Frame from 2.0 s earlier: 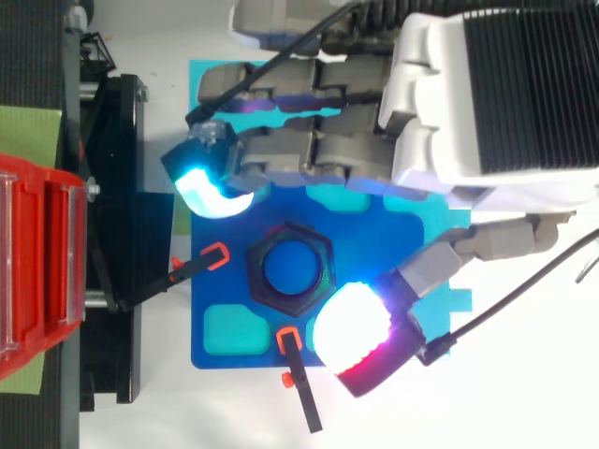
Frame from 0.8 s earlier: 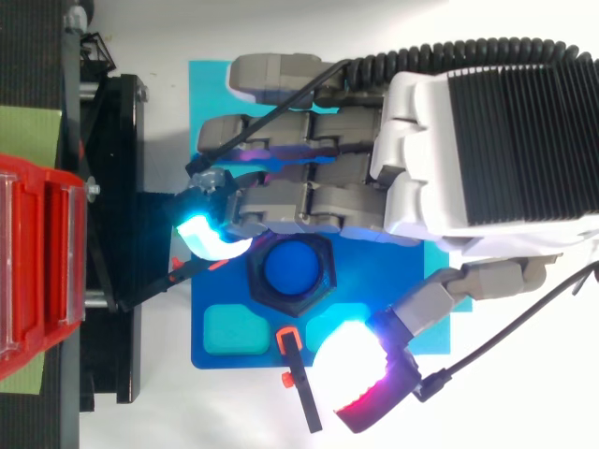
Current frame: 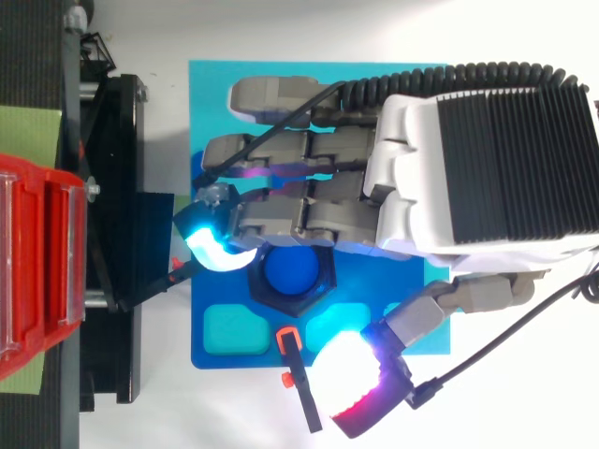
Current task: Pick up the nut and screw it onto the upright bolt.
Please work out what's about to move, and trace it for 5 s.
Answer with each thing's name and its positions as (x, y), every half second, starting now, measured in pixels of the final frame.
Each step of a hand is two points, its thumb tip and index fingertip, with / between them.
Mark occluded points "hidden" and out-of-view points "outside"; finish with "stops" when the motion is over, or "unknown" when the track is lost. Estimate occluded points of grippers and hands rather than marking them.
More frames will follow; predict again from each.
five-fingered robot hand: (330, 386)/(213, 254) (330, 384)/(218, 253) (332, 372)/(228, 244) (331, 366)/(242, 238) (331, 352)/(265, 228) (333, 308)/(307, 211) (339, 259)/(325, 171) (338, 259)/(254, 147) (328, 306)/(211, 189) (329, 341)/(211, 232) (334, 350)/(215, 244)

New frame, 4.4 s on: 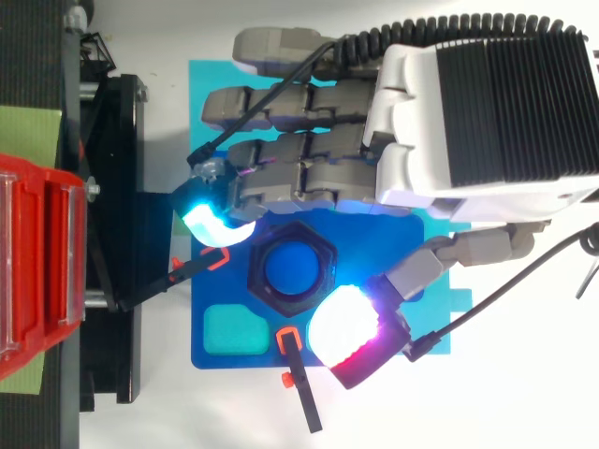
five-fingered robot hand: (328, 340)/(210, 230) (333, 349)/(214, 241) (337, 358)/(219, 253) (341, 364)/(225, 259) (342, 360)/(236, 247) (343, 355)/(247, 235) (345, 332)/(272, 223) (347, 303)/(302, 210) (349, 275)/(331, 197) (340, 288)/(265, 181) (325, 331)/(172, 215)

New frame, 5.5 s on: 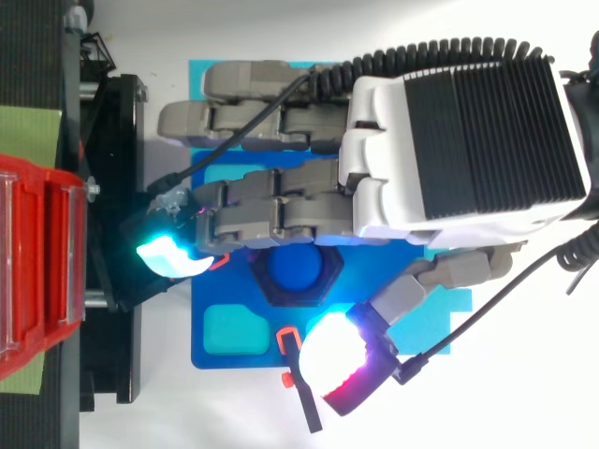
five-fingered robot hand: (319, 368)/(167, 259) (333, 372)/(190, 267) (336, 379)/(192, 272) (338, 381)/(204, 272) (339, 381)/(215, 272) (338, 371)/(228, 264) (339, 344)/(254, 236) (341, 326)/(278, 220) (340, 308)/(274, 201) (337, 286)/(257, 174) (335, 316)/(230, 205)

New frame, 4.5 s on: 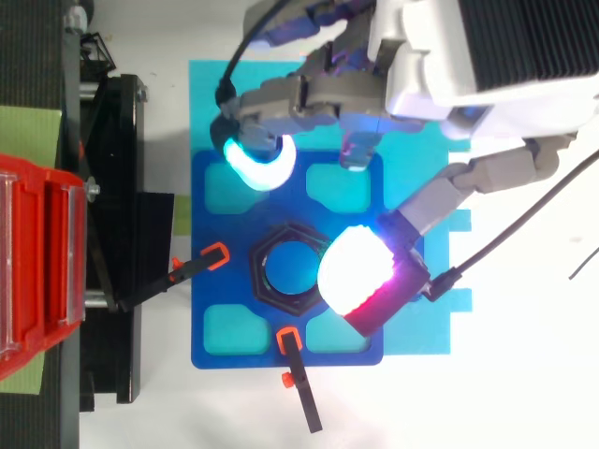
five-fingered robot hand: (337, 286)/(257, 174) (335, 316)/(230, 205) (333, 347)/(203, 235) (334, 367)/(195, 256) (342, 365)/(206, 257) (347, 358)/(225, 252) (347, 343)/(253, 236) (348, 328)/(282, 220) (347, 315)/(303, 212) (345, 308)/(278, 200) (343, 321)/(205, 200)

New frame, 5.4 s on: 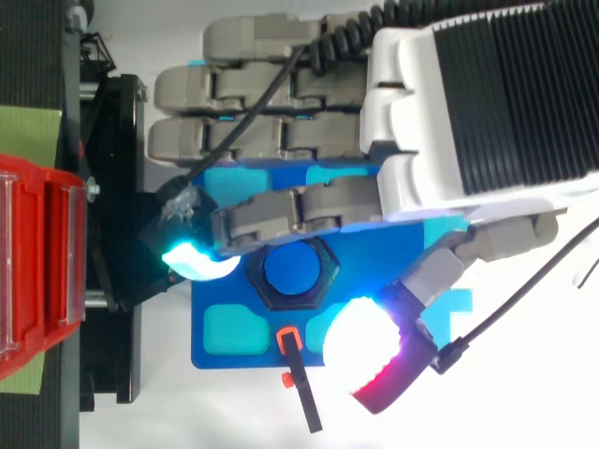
five-fingered robot hand: (344, 362)/(192, 263) (346, 374)/(208, 281) (339, 359)/(214, 265) (332, 344)/(220, 249) (331, 322)/(249, 227) (331, 299)/(310, 216) (331, 295)/(301, 206) (327, 298)/(246, 190) (324, 323)/(216, 213) (323, 337)/(206, 228) (325, 339)/(225, 234)

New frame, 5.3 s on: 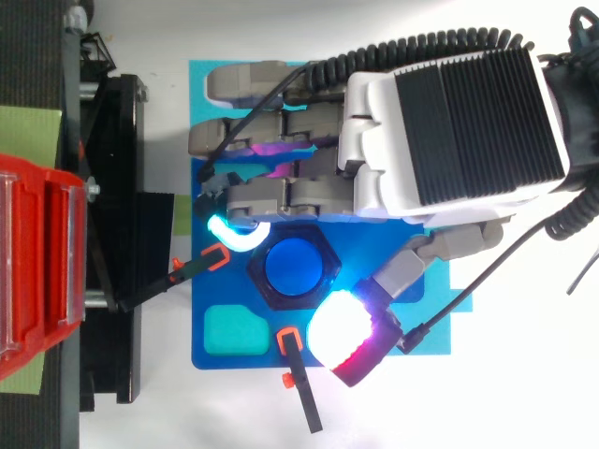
five-fingered robot hand: (325, 343)/(236, 238) (326, 313)/(271, 216) (331, 262)/(287, 171) (334, 256)/(248, 151) (332, 305)/(198, 187) (334, 341)/(207, 229) (333, 363)/(208, 254) (334, 367)/(208, 258) (334, 356)/(224, 247) (334, 342)/(249, 232) (335, 320)/(283, 215)

